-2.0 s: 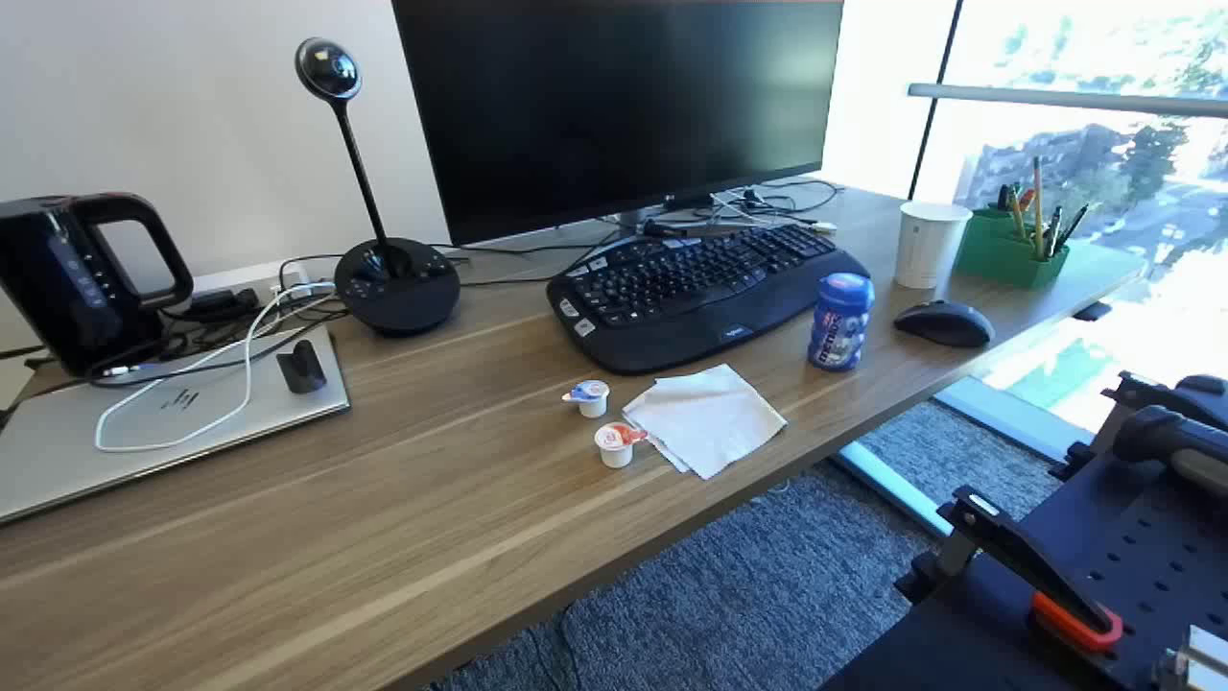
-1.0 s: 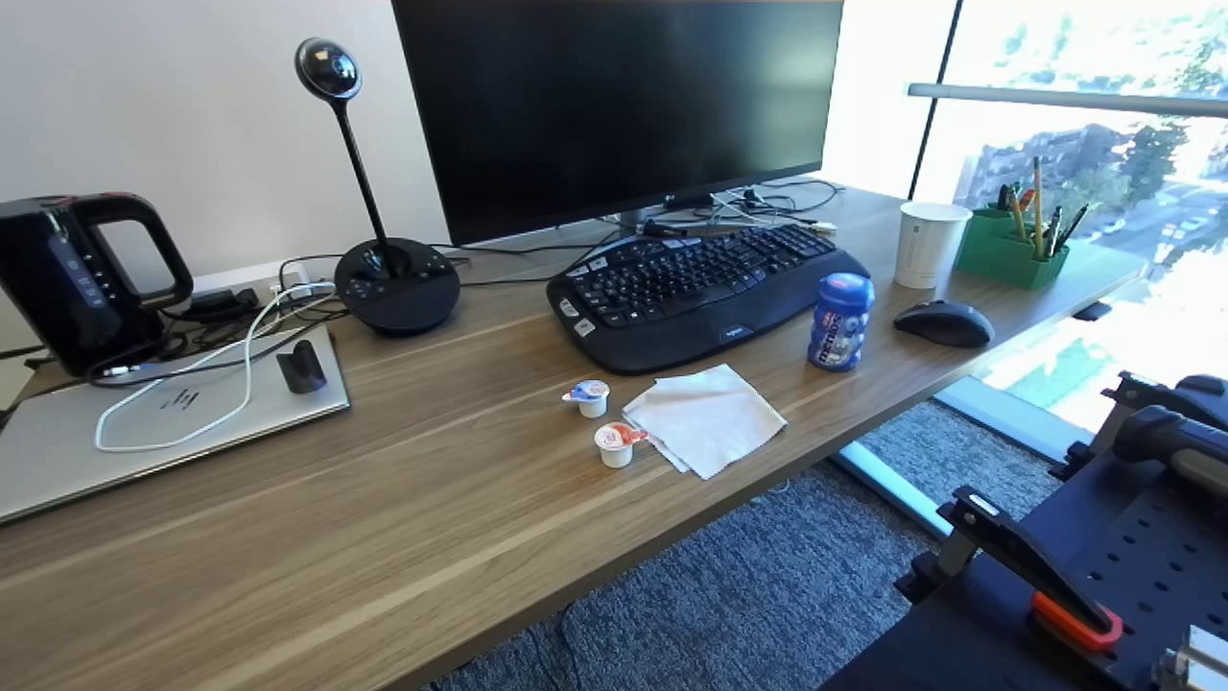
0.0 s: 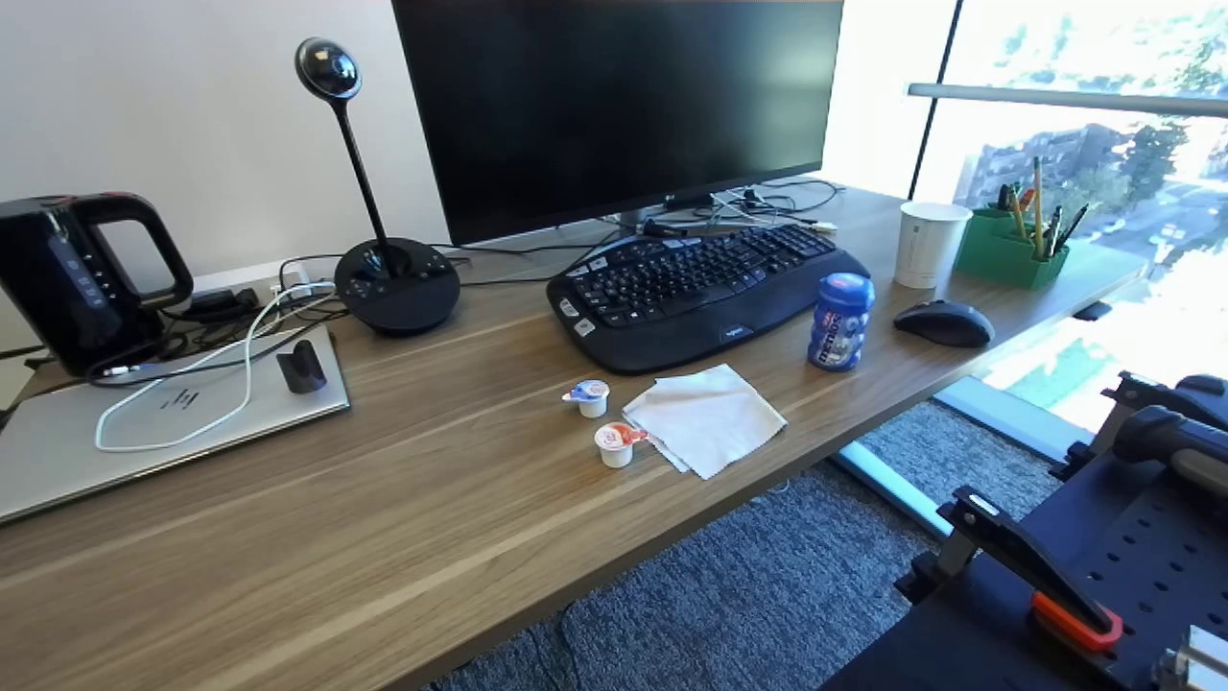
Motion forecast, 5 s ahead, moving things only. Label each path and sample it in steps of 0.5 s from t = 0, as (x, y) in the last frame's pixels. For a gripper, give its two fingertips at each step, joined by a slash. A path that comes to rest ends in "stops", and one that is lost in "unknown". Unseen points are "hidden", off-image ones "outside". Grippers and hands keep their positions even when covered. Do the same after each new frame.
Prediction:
gripper: outside outside/(1087, 7) outside outside/(1022, 9) outside/(1020, 12) outside/(1020, 12) outside/(1022, 13) outside/(1052, 8) outside/(1081, 8) (1164, 6)/(1066, 5) (1172, 3)/outside

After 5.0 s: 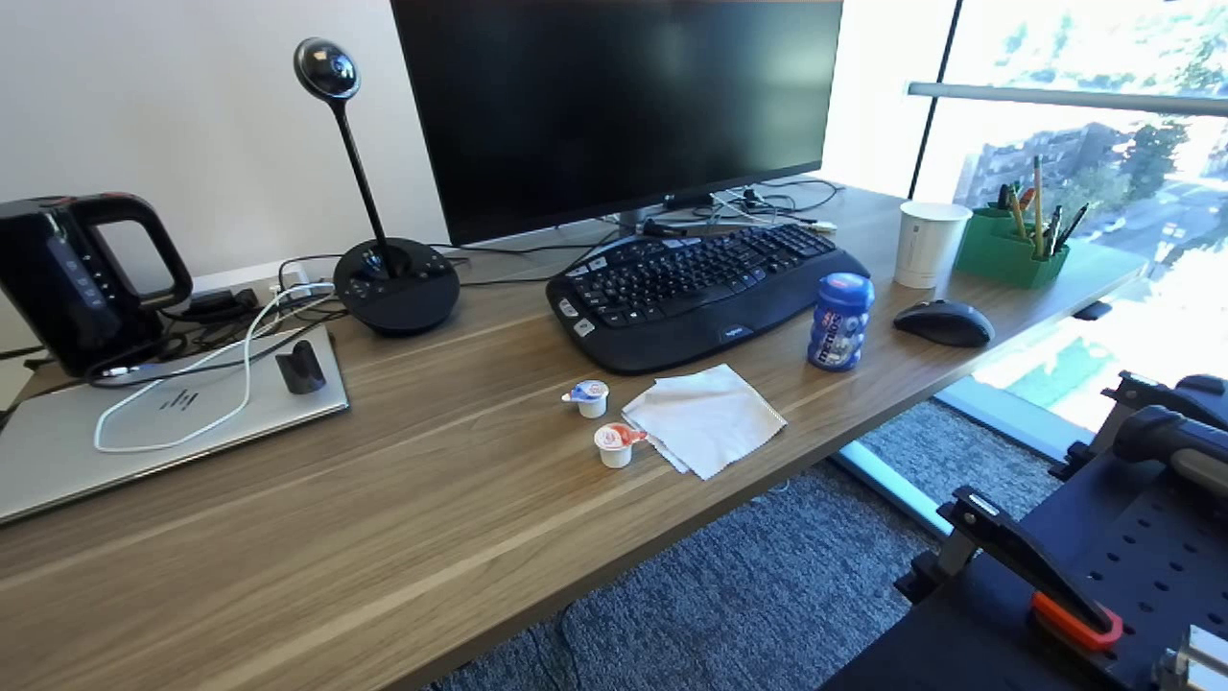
gripper: (1172, 3)/outside outside outside/(1098, 5) (1181, 13)/(1098, 21) (1174, 25)/(1091, 33) (1159, 63)/(1076, 71) (1167, 89)/(1084, 101) (1172, 114)/(1090, 128) (1178, 117)/(1097, 132) (1169, 129)/(1086, 144) (1157, 146)/(1071, 160)

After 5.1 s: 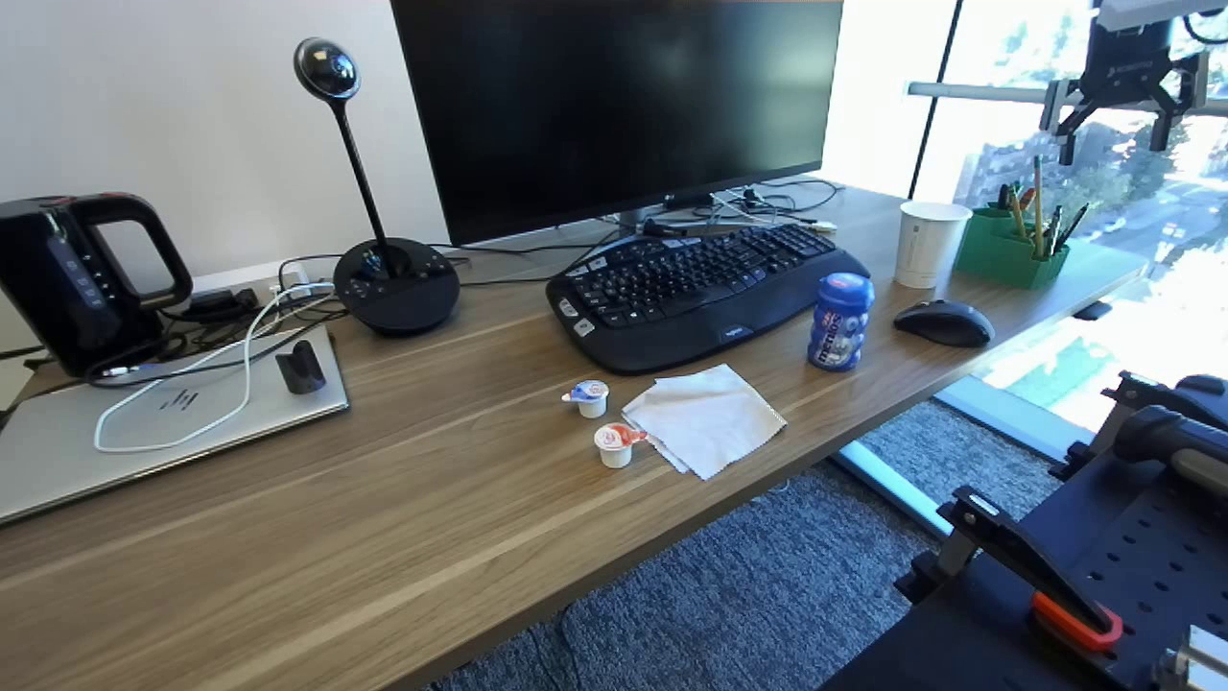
gripper: (1156, 152)/(1071, 166) (1153, 162)/(1072, 177) (1155, 167)/(1076, 183) (1154, 172)/(1076, 190) (1154, 176)/(1076, 193) (1154, 178)/(1075, 195) (1154, 178)/(1075, 195) (1154, 179)/(1075, 195) (1152, 179)/(1074, 195) (1140, 188)/(1064, 199) (1126, 184)/(1055, 192)

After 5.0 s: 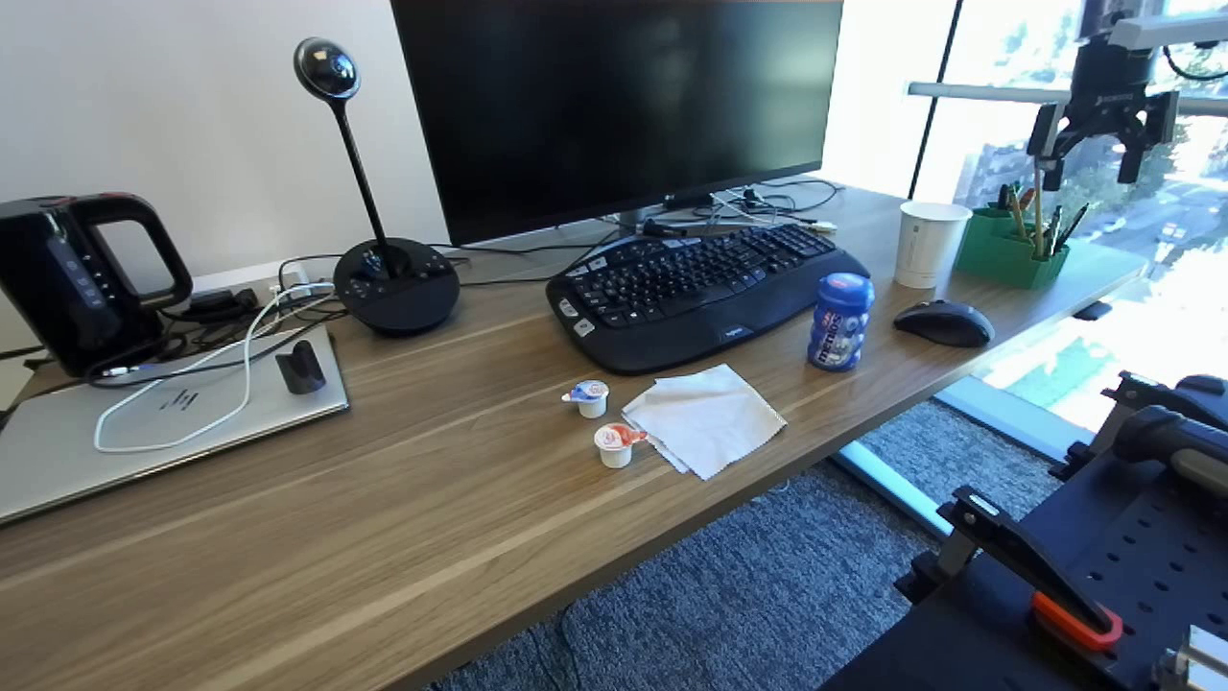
black and silver pen: (1051, 236) (1051, 236) (1051, 236) (1051, 236) (1051, 236) (1052, 236) (1055, 236) (1055, 236) (1055, 232) (1054, 218) (1057, 204)
gripper: (1126, 184)/(1055, 192) (1111, 188)/(1046, 194) (1106, 198)/(1042, 204) (1108, 206)/(1044, 212) (1109, 207)/(1046, 213) (1094, 217)/(1059, 220) (1081, 220)/(1073, 221) (1081, 220)/(1073, 221) (1081, 214)/(1073, 215) (1083, 196)/(1075, 197) (1087, 175)/(1079, 176)

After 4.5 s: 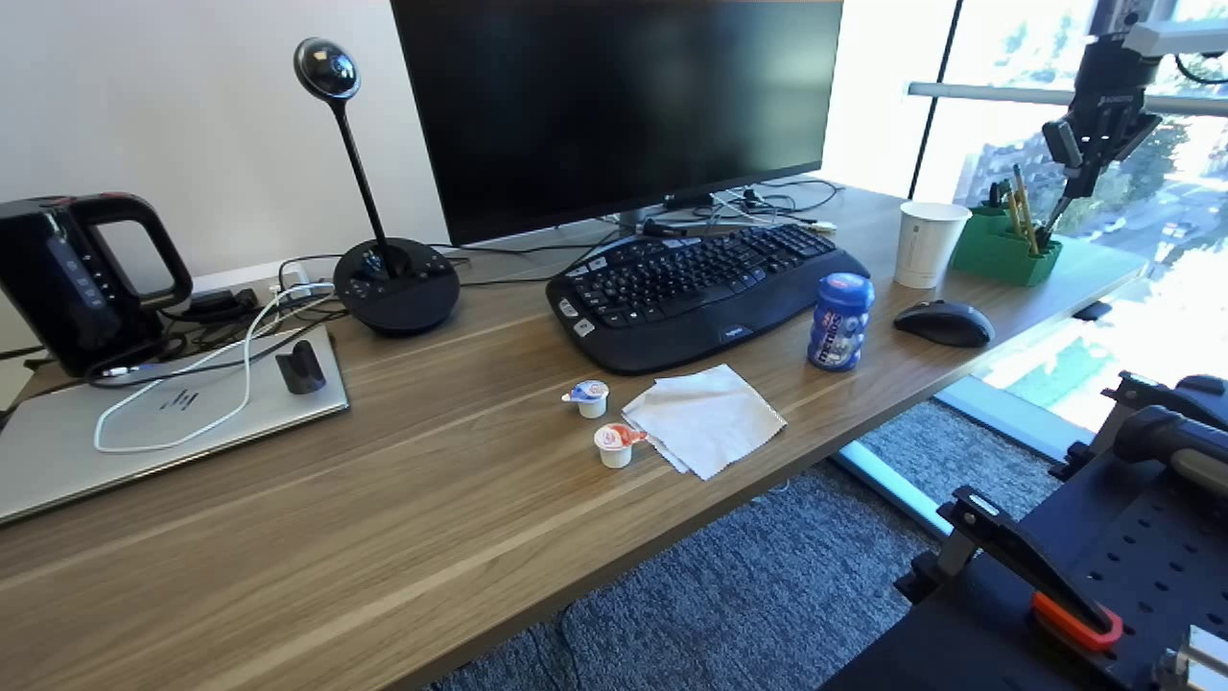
black and silver pen: (1053, 219) (1057, 205) (1061, 192) (1081, 171) (1094, 175) (1097, 186) (1093, 199) (1098, 209) stops
gripper: (1082, 198)/(1075, 199) (1086, 177)/(1079, 177) (1094, 164)/(1086, 165) (1119, 141)/(1112, 141) (1136, 138)/(1129, 138) (1141, 156)/(1134, 157) (1131, 172)/(1124, 173) (1139, 179)/(1133, 181) (1154, 185)/(1147, 186) (1152, 182)/(1145, 183) (1144, 185)/(1137, 186)

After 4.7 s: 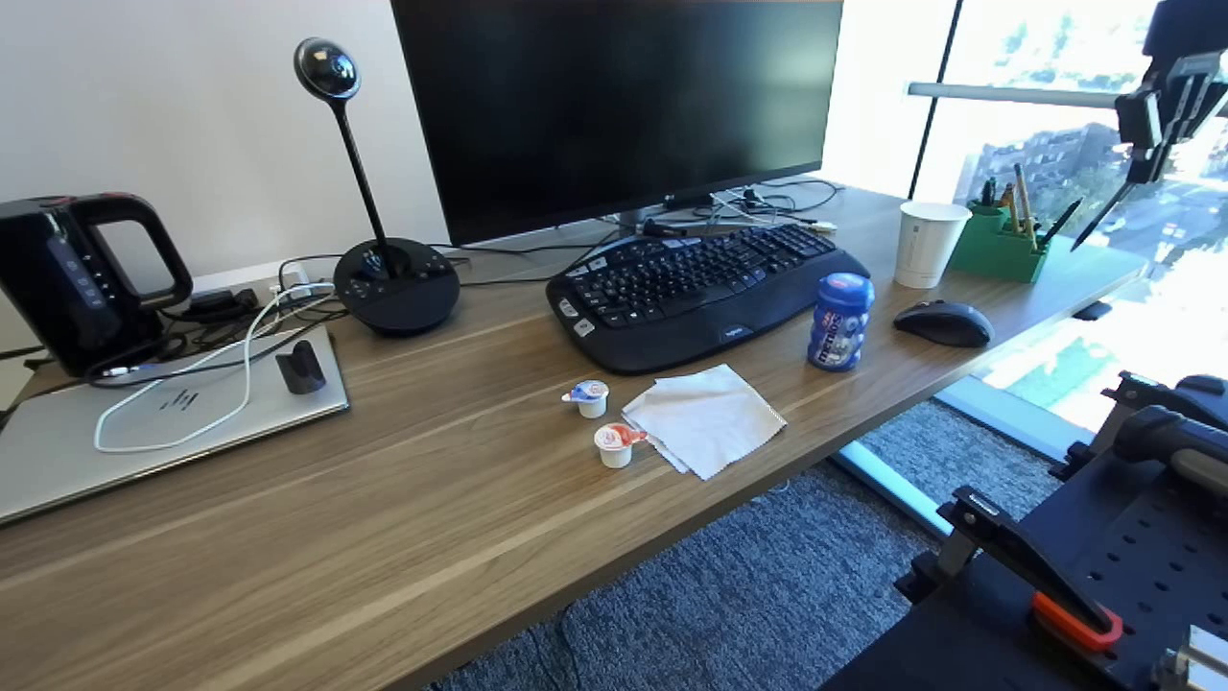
black and silver pen: (1101, 215) (1102, 213) (1103, 211) (1101, 211) (1087, 222) (1073, 233) (1057, 236) (1037, 232) (1024, 236) (1019, 242) (1017, 245)
gripper: (1147, 182)/(1141, 184) (1146, 186)/(1139, 188) (1153, 175)/(1147, 176) (1151, 173)/(1146, 175) (1125, 190)/(1120, 192) (1116, 213)/(1111, 214) (1099, 220)/(1094, 222) (1078, 218)/(1074, 219) (1060, 217)/(1057, 218) (1055, 228)/(1051, 229) (1052, 228)/(1049, 230)

